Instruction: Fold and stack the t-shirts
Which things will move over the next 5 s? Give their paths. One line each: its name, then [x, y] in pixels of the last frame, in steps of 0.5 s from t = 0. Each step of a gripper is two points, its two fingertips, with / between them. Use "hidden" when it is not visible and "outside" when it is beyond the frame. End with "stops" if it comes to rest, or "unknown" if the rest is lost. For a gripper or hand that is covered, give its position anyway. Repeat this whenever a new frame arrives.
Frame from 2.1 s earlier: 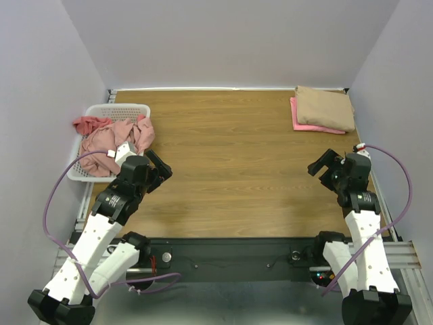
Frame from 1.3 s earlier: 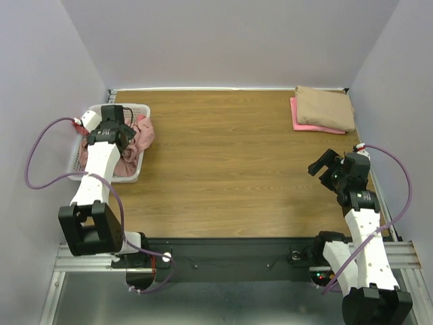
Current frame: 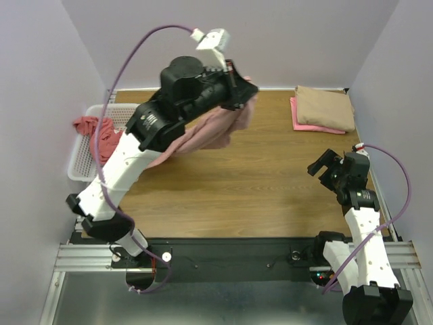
dusty pink printed t-shirt: [203, 130] [295, 144] [254, 175] [241, 181] [240, 181] [238, 181] [231, 181] [226, 181] [227, 177] [236, 151] [243, 142]
left gripper: [257, 87]/[256, 91] [276, 97]/[274, 101] [204, 144]/[191, 154] [209, 179]/[187, 191] [231, 211]/[206, 221] [222, 199]/[210, 206] [199, 192]/[197, 195] [190, 192]/[188, 195] [190, 181]/[188, 184] [170, 129]/[169, 132] [151, 105]/[150, 109]
right gripper: [309, 171]/[327, 188] [311, 172]/[327, 188] [308, 172]/[326, 188] [306, 174]/[325, 192] [306, 177]/[325, 196] [306, 177]/[325, 196] [303, 184]/[322, 205] [301, 198]/[314, 214] [307, 187]/[309, 190] [341, 128]/[341, 132] [360, 115]/[359, 120]

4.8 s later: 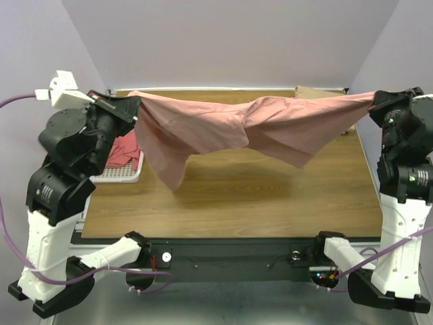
dusty pink printed t-shirt: [244, 129] [241, 168] [238, 179] [237, 179] [237, 179] [237, 179] [237, 178] [234, 145] [233, 161] [232, 178] [230, 189]
left gripper: [140, 99]/[139, 103] [173, 117]/[171, 120] [194, 140]/[172, 153] [198, 164]/[173, 177] [198, 185]/[178, 196] [193, 189]/[189, 193] [189, 172]/[187, 176] [139, 87]/[137, 91] [153, 89]/[152, 93] [168, 91]/[166, 94] [183, 97]/[181, 100]
right gripper: [371, 106]/[370, 110] [336, 134]/[337, 137] [320, 149]/[322, 153] [317, 153]/[319, 156] [317, 154]/[319, 158] [317, 154]/[319, 158] [319, 152]/[321, 155] [353, 98]/[353, 102] [341, 111]/[342, 115] [329, 124]/[330, 128] [315, 137]/[317, 140]

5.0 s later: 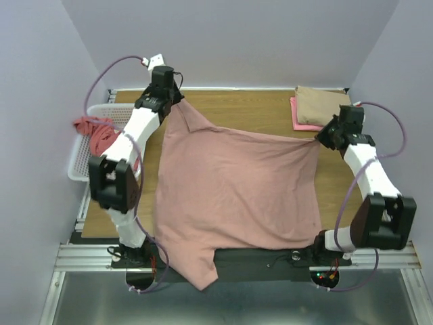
dusty pink printed t-shirt: [230, 189] [227, 173] [227, 172] [227, 172] [224, 158] stops
left gripper: [183, 97]/[181, 100] [194, 90]/[173, 100] [193, 125]/[168, 137] [192, 169]/[165, 184] [190, 145]/[163, 159] [179, 165]/[154, 182] [174, 187]/[148, 214] [175, 188]/[149, 215] [175, 187]/[149, 214] stops
right gripper: [315, 137]/[317, 140] [303, 117]/[318, 130] [293, 142]/[311, 155] [281, 174]/[302, 185] [280, 150]/[302, 161] [290, 167]/[308, 177] [290, 185]/[306, 193] [290, 188]/[304, 196] [292, 186]/[303, 192] [295, 184]/[301, 189] [296, 180]/[300, 184]

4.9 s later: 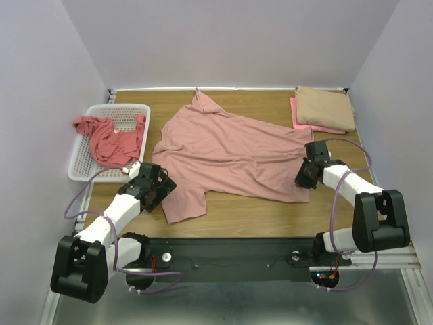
left gripper: [176, 186]/[150, 211] [176, 186]/[150, 211] [176, 186]/[150, 212] [177, 189]/[151, 215] [178, 193]/[152, 217] [179, 195]/[154, 220] [179, 197]/[154, 221] [179, 198]/[154, 221] [179, 198]/[154, 221] [186, 202]/[159, 225] [183, 207]/[164, 227]
right gripper: [296, 183]/[300, 187] [297, 170]/[301, 174] [298, 163]/[301, 166] [299, 171]/[304, 176] [300, 178]/[307, 185] [300, 184]/[309, 190] [300, 184]/[309, 191] [299, 185]/[308, 192] [302, 184]/[305, 190] [302, 181]/[304, 186] [302, 181]/[304, 186]

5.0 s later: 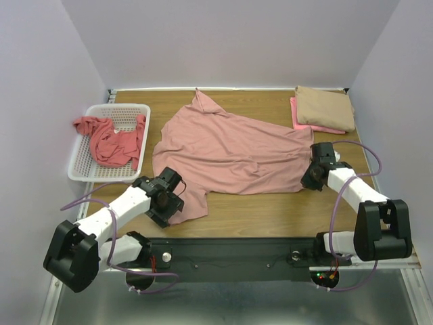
dusty pink printed t-shirt: [223, 156] [223, 156] [225, 151] [230, 139] [212, 149] [214, 168] [226, 176] [226, 177] [225, 177] [224, 171] [223, 164]
left gripper: [183, 207]/[164, 227] [179, 212]/[169, 223] [166, 192]/[162, 197] [137, 134]/[135, 138] [66, 110]/[63, 111] [84, 77]/[81, 75] [162, 81]/[158, 84] [183, 96]/[166, 107] [190, 126]/[164, 141] [194, 136]/[166, 151] [194, 148]/[166, 163]
right gripper: [302, 181]/[304, 186] [302, 181]/[304, 185] [310, 163]/[312, 167] [330, 120]/[331, 124] [361, 100]/[361, 104] [353, 93]/[353, 97] [309, 109]/[317, 116] [294, 123]/[310, 133] [289, 148]/[309, 159] [285, 158]/[305, 170] [286, 158]/[305, 170]

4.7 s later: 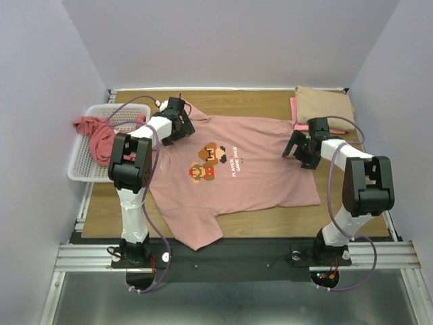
dusty pink printed t-shirt: [223, 167] [224, 162] [224, 158] [224, 156] [224, 157] [224, 158] [224, 158] [224, 158] [224, 159] [224, 158] [227, 149]
left gripper: [194, 131]/[166, 145] [194, 160]/[166, 175] [195, 188]/[165, 206] [196, 219]/[168, 237] [195, 230]/[180, 241] [191, 232]/[188, 237] [192, 228]/[189, 232] [192, 227]/[189, 231] [193, 226]/[190, 230] [192, 214]/[189, 218] [192, 168]/[190, 172]
right gripper: [284, 155]/[304, 167] [287, 160]/[306, 172] [290, 165]/[309, 178] [291, 169]/[310, 182] [293, 173]/[312, 187] [298, 179]/[316, 196] [301, 187]/[315, 202] [304, 191]/[311, 200] [306, 192]/[309, 196] [307, 188]/[309, 192] [305, 170]/[307, 174]

